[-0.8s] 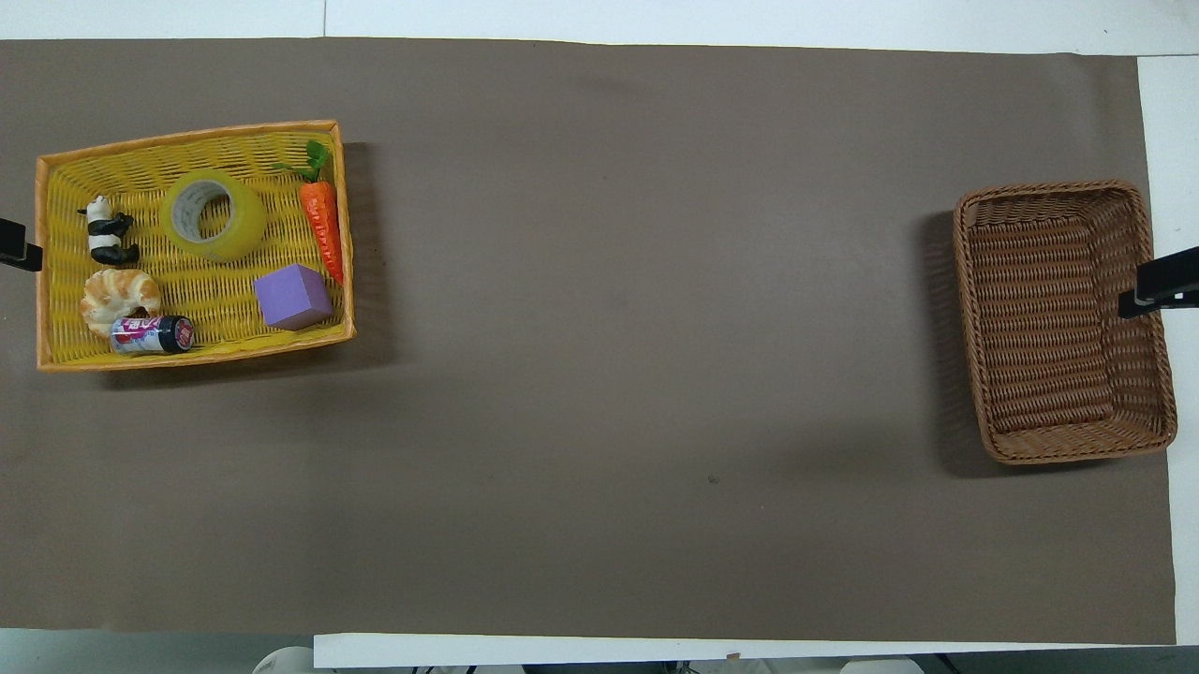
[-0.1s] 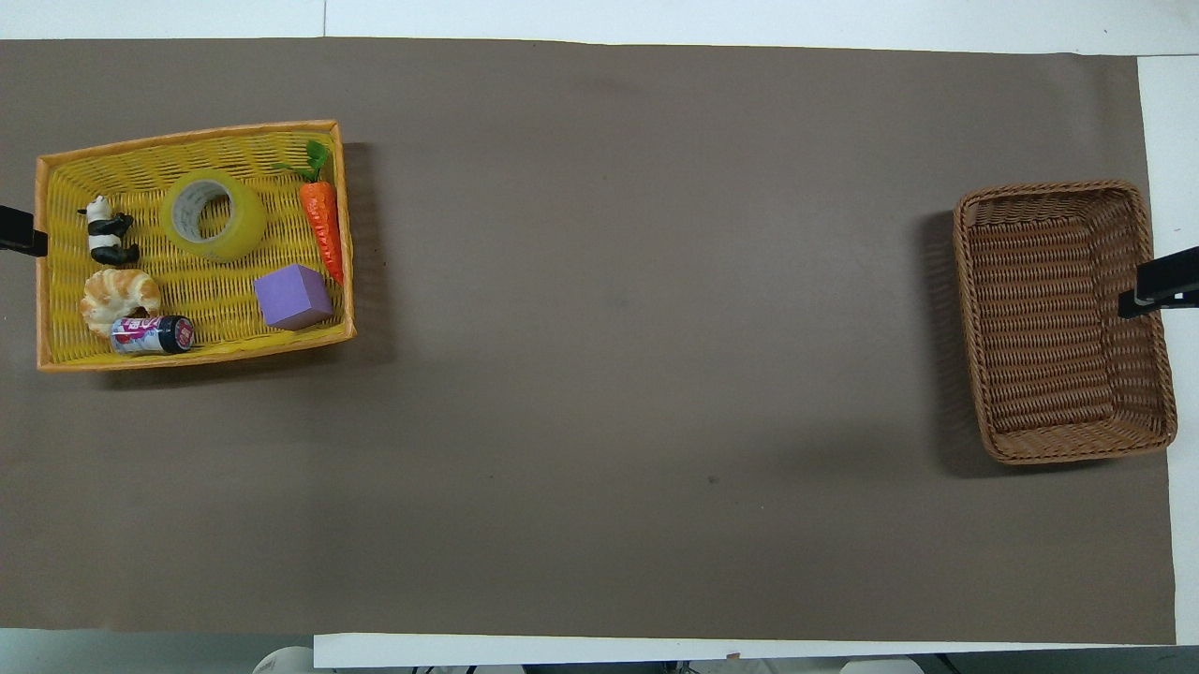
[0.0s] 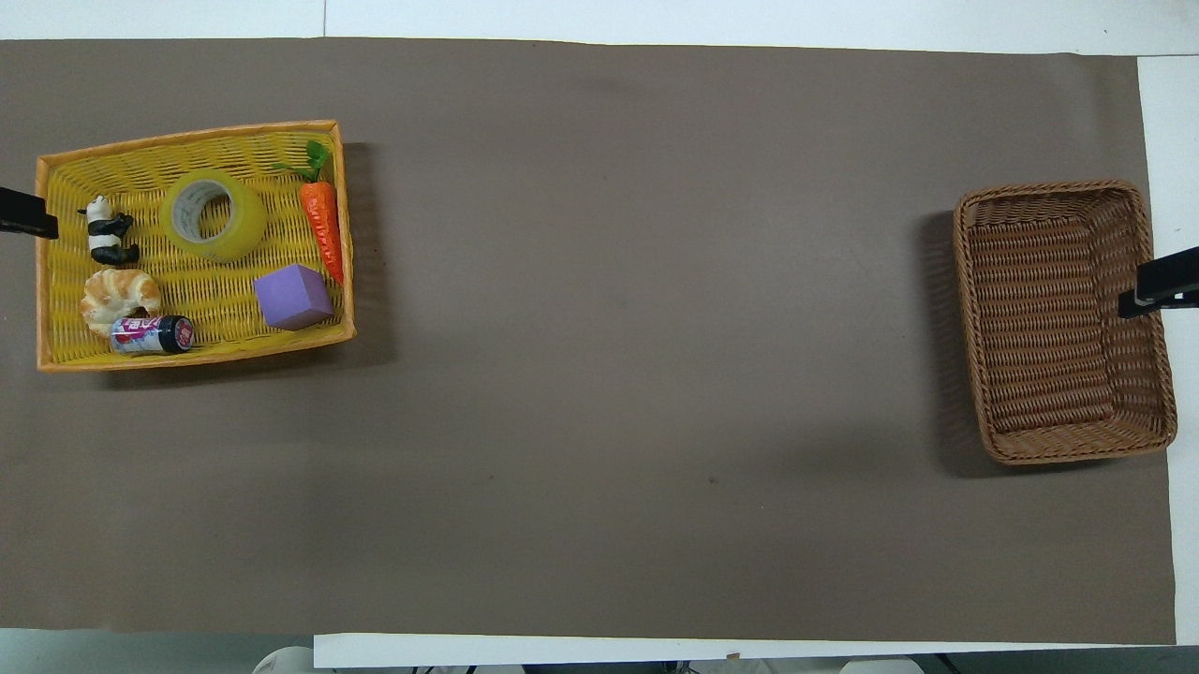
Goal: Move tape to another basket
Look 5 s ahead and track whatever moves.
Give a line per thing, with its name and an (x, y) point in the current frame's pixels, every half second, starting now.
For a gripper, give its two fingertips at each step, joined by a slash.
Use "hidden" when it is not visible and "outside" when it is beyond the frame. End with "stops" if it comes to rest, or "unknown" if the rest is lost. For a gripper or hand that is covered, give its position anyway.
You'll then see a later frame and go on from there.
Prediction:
yellow tape roll: (214, 215) (214, 215) (214, 215) (214, 215) (219, 213) (264, 161) (502, 232) (577, 257) stops
robot's left gripper: (41, 222)/outside (135, 185)/(62, 199) (171, 188)/(113, 202) (211, 218)/(158, 231) (211, 220)/(194, 224) (185, 166)/(168, 172) (514, 251)/(495, 257) (547, 269)/(527, 275) stops
robot's right gripper: outside/(1127, 306) outside/(1127, 306) outside/(1127, 306) outside/(1127, 306) outside/(1127, 306) outside/(1125, 311) (1118, 318)/(1044, 307) (801, 266)/(776, 227) (648, 268)/(643, 217) (618, 281)/(607, 233) (608, 272)/(601, 244)

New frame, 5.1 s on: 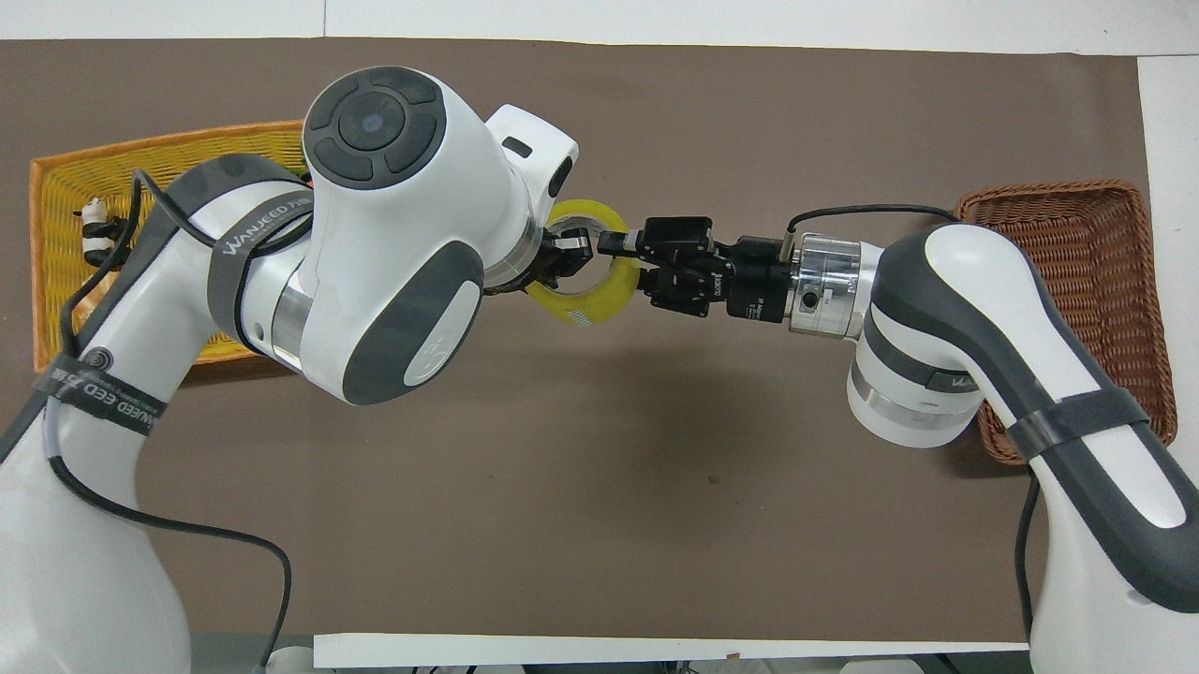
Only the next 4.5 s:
yellow tape roll: (581, 262) (595, 252) (786, 237) (1042, 291) (1058, 310) (1042, 324) stops
robot's left gripper: (550, 274)/(531, 279) (562, 259)/(495, 278) (162, 232)/(56, 271) outside outside outside outside outside stops
robot's right gripper: (608, 272)/(601, 244) (614, 269)/(606, 241) (790, 256)/(785, 234) (1064, 304)/(1061, 295) (1079, 321)/(1076, 319) (1058, 333)/(1053, 332) (1063, 330)/(1052, 331) (1102, 297)/(1069, 311) (1188, 253)/(1117, 272) outside/(1123, 296)

